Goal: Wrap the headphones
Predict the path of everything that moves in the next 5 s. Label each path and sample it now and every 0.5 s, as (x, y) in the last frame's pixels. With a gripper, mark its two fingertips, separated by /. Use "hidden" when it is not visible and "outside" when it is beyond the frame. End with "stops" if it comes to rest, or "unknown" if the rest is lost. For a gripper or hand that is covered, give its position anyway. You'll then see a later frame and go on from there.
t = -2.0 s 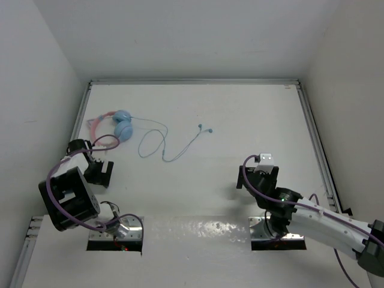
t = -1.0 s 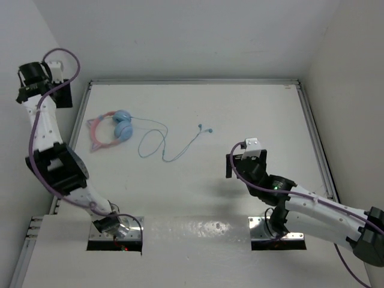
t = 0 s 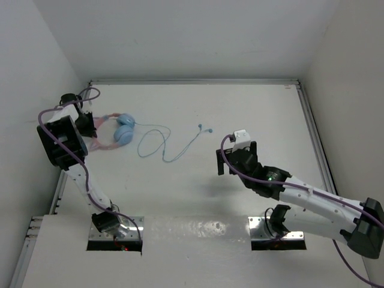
pink and blue cat-ear headphones: (113, 131) (122, 66) (116, 48) (118, 50) (116, 51) (121, 66) (161, 116) (192, 148) (195, 155) (197, 158) (202, 154)
robot's left gripper: (95, 136)/(96, 136) (96, 69)/(97, 69) (87, 48)/(87, 48) (90, 52)/(91, 52) (89, 54)/(90, 54) (90, 67)/(90, 66) (142, 101)/(143, 101) (178, 123)/(179, 124) (191, 134)/(191, 134) (188, 134)/(188, 135) (192, 132)/(192, 133)
robot's right gripper: (219, 159)/(241, 154) (212, 149)/(233, 138) (177, 144)/(189, 125) (152, 157)/(163, 139) (150, 148)/(156, 143) (177, 159)/(177, 159) (214, 113)/(214, 113) (254, 63)/(254, 63) (263, 64)/(263, 64) (257, 71)/(257, 71) (246, 69)/(246, 69)

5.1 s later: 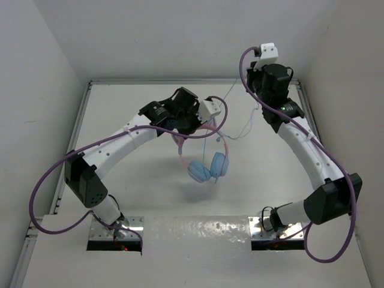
pink and blue cat-ear headphones: (203, 154) (203, 154) (204, 153) (204, 152) (210, 142) (215, 121) (209, 101) (205, 90) (203, 83) (203, 76) (201, 68)
robot's left gripper: (193, 130)/(193, 131) (193, 131)/(193, 131) (195, 129)/(195, 130) (193, 128)/(194, 128) (196, 128)/(196, 129) (201, 91)/(201, 91) (191, 81)/(191, 81) (183, 77)/(184, 77) (178, 73)/(178, 74) (176, 68)/(177, 68) (172, 62)/(173, 62)
robot's right gripper: (250, 73)/(250, 73) (262, 91)/(262, 91) (263, 103)/(263, 103) (270, 108)/(270, 108) (266, 110)/(266, 110) (209, 122)/(221, 120) (212, 124)/(225, 124) (248, 132)/(263, 134) (231, 152)/(246, 146) (207, 141)/(217, 130) (207, 129)/(213, 124)

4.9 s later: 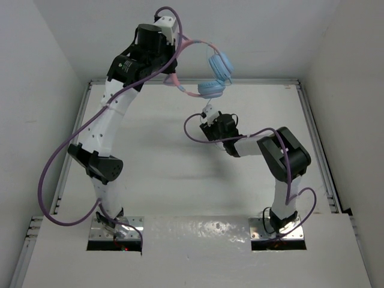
pink and blue cat-ear headphones: (202, 68) (199, 67) (192, 66) (183, 76) (176, 88) (179, 106) (200, 115) (203, 117) (202, 110) (199, 105) (200, 100)
robot's left gripper: (173, 62)/(174, 62) (172, 62)/(173, 62) (166, 66)/(167, 66) (157, 75)/(158, 75) (150, 85)/(151, 85) (164, 100)/(165, 100) (184, 104)/(185, 104) (187, 104)/(187, 105) (188, 94)/(188, 94) (185, 86)/(185, 87) (186, 83)/(187, 84)
robot's right gripper: (207, 130)/(216, 123) (209, 133)/(209, 133) (186, 156)/(186, 156) (164, 168)/(164, 168) (164, 149)/(164, 149) (206, 96)/(206, 96) (244, 84)/(244, 84) (236, 86)/(236, 86) (212, 120)/(218, 117) (206, 125)/(216, 122) (238, 113)/(255, 113)

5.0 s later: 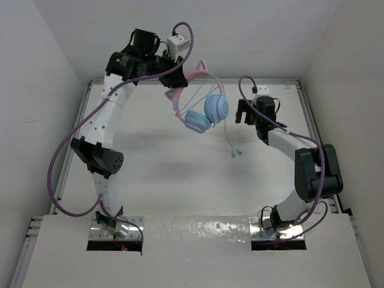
pink and blue cat-ear headphones: (200, 100) (200, 99) (201, 97) (200, 93) (192, 80) (183, 91) (179, 101) (182, 83) (184, 85) (186, 89) (180, 102)
robot's left gripper: (186, 83)/(187, 84) (186, 82)/(187, 82) (187, 81)/(187, 81) (186, 78)/(187, 78) (175, 69)/(176, 69) (164, 88)/(164, 88) (161, 97)/(162, 97) (163, 81)/(164, 81) (168, 78)/(169, 78) (169, 86)/(170, 86) (164, 98)/(165, 98)
robot's right gripper: (238, 113)/(255, 113) (234, 138)/(248, 133) (221, 144)/(233, 134) (217, 134)/(217, 134) (175, 145)/(175, 145) (146, 146)/(146, 146) (153, 136)/(153, 136) (164, 153)/(164, 153) (167, 151)/(167, 151) (148, 138)/(148, 138) (144, 125)/(144, 125)

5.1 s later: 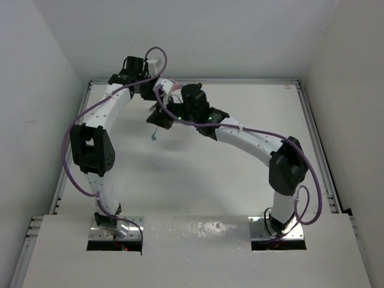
pink and blue cat-ear headphones: (179, 103) (182, 111) (188, 113) (194, 113) (197, 115) (200, 114) (198, 117) (193, 123) (186, 124) stops
robot's left gripper: (163, 99)/(164, 99) (165, 103)/(166, 103) (168, 102)/(168, 103) (179, 96)/(180, 97) (179, 98)/(179, 98) (183, 99)/(184, 99) (182, 103)/(183, 103) (182, 104)/(182, 105) (175, 100)/(176, 101) stops
robot's right gripper: (148, 119)/(148, 119) (174, 96)/(174, 96) (196, 95)/(196, 95) (212, 91)/(212, 91) (218, 93)/(218, 93) (223, 96)/(223, 96) (229, 98)/(234, 95) (228, 111)/(229, 111) (225, 102)/(232, 100) (200, 101)/(208, 99) (196, 106)/(201, 104)

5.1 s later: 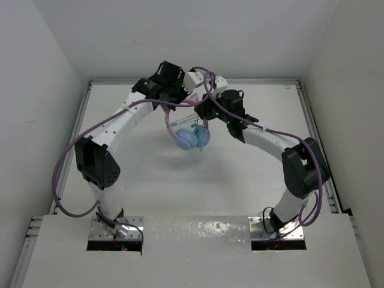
pink and blue cat-ear headphones: (187, 124) (189, 124) (191, 123) (192, 121) (191, 118) (191, 118) (197, 123) (202, 137) (205, 153) (204, 164) (205, 170)
robot's left gripper: (178, 101)/(179, 102) (178, 102)/(179, 103) (180, 102)/(181, 103) (180, 99)/(181, 100) (178, 98)/(179, 99) (177, 99)/(178, 99) (178, 101)/(182, 104) (172, 97)/(182, 103) (152, 89)/(164, 93) stops
robot's right gripper: (196, 108)/(200, 106) (202, 115)/(208, 113) (200, 109)/(214, 103) (209, 115)/(222, 112) (205, 122)/(219, 120) (205, 124)/(212, 124) (214, 124)/(221, 122) (221, 133)/(229, 129) (218, 144)/(224, 139) (217, 159)/(222, 153) (216, 158)/(221, 152)

